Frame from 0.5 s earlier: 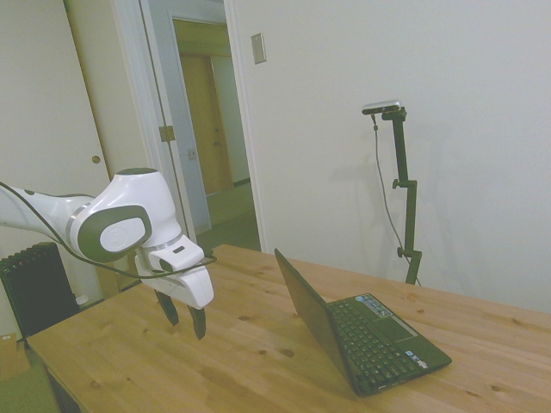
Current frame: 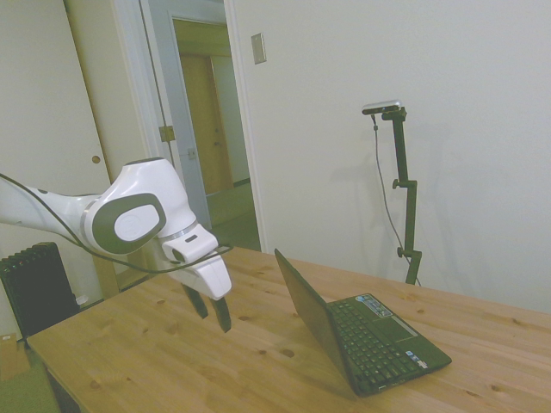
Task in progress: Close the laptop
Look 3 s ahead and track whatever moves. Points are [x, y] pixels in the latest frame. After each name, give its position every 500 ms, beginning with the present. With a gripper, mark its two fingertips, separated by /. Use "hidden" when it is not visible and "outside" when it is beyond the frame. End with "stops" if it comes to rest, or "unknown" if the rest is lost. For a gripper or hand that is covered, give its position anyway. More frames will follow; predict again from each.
black laptop: [357, 334] [357, 334] [357, 334] [357, 334] [358, 333] [362, 331] [365, 325]
gripper: [227, 326]/[206, 313] [275, 299]/[258, 286] [270, 297]/[259, 283] [277, 301]/[271, 292] [287, 295]/[284, 291] [310, 292]/[310, 292] [367, 312]/[367, 312]

